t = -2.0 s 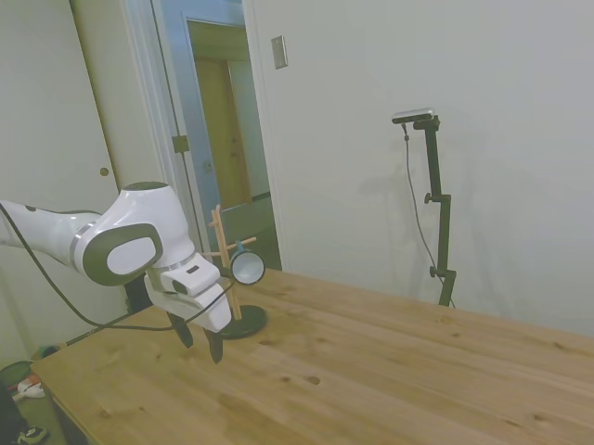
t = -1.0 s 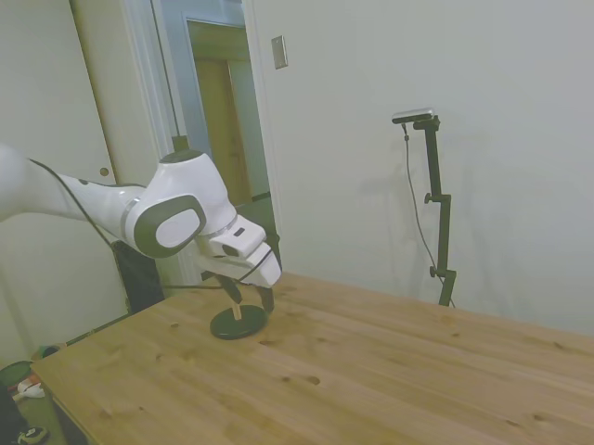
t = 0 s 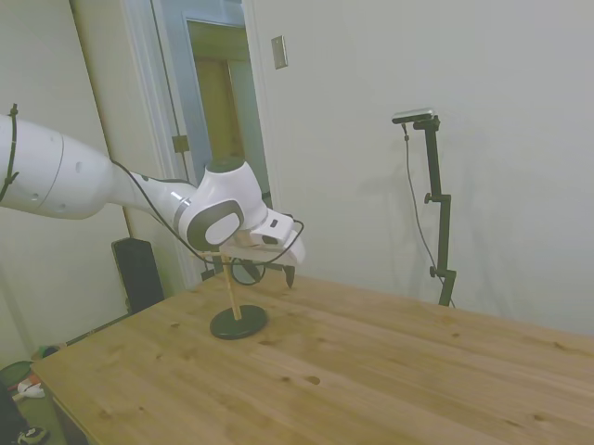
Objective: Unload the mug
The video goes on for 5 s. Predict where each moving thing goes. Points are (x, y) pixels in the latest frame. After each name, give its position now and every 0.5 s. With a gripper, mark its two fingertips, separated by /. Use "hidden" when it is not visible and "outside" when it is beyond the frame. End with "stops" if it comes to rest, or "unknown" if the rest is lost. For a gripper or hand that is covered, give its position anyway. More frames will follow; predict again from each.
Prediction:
gripper: (290, 284)/(261, 279) (283, 280)/(254, 278) (284, 278)/(253, 276) (287, 273)/(257, 272) (287, 270)/(258, 270) (284, 270)/(255, 269) (271, 265)/(250, 265) (264, 264)/(258, 264) (261, 264)/(261, 264) (260, 260)/(260, 260) (259, 255)/(259, 255)

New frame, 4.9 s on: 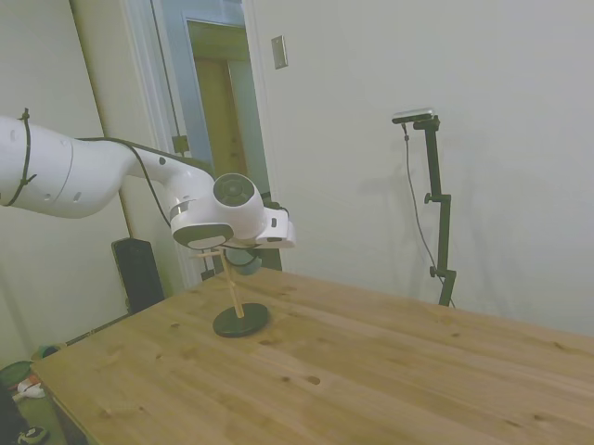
blue enamel mug: (244, 255) (248, 252) (256, 245) (266, 241) (284, 246) (311, 258) (327, 282) (332, 311) (337, 328) (338, 343) (340, 350)
gripper: (259, 256)/(259, 256) (262, 252)/(262, 252) (275, 254)/(275, 254) (279, 245)/(279, 245) (299, 240)/(299, 240) (332, 249)/(332, 249) (347, 285)/(347, 285) (352, 317)/(352, 317) (357, 332)/(357, 332) (358, 354)/(358, 354) (360, 356)/(360, 356)

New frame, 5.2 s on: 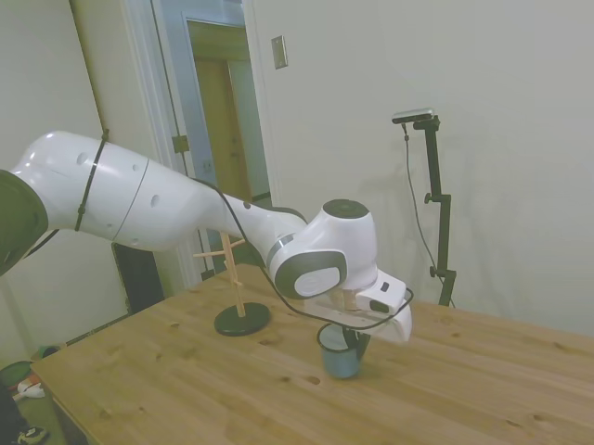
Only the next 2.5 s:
gripper: (359, 357)/(359, 357) (360, 363)/(360, 363) (360, 364)/(360, 364) (366, 364)/(355, 360) (369, 348)/(343, 339) (348, 312)/(310, 304)

